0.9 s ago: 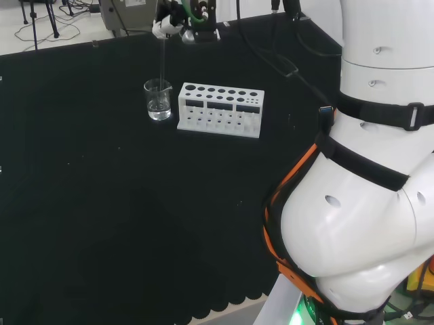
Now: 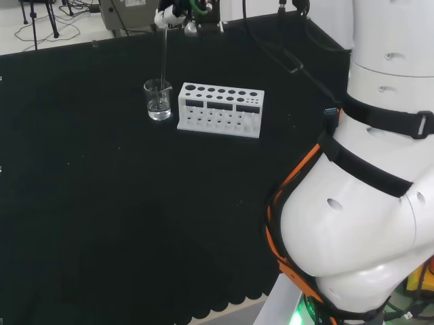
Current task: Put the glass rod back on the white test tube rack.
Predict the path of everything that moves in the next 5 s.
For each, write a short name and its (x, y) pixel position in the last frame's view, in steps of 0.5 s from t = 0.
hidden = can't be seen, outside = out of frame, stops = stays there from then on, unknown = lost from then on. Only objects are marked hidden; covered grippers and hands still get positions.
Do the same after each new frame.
clear glass rod: (163, 55) (180, 43) (196, 31) (209, 28) (212, 33) (207, 40) (203, 45) (205, 48) (206, 52) (205, 57) (202, 63)
robot's hand: (159, 23) (167, 1) outside outside outside (204, 5) (201, 12) (203, 14) (205, 19) (203, 22) (199, 30)

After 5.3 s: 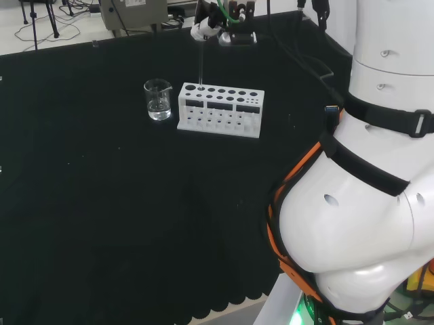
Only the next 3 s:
clear glass rod: (201, 67) (199, 74) (200, 77) (201, 79) stops
robot's hand: (195, 35) (192, 44) (194, 48) (195, 50) (191, 48) (188, 52) (189, 44)

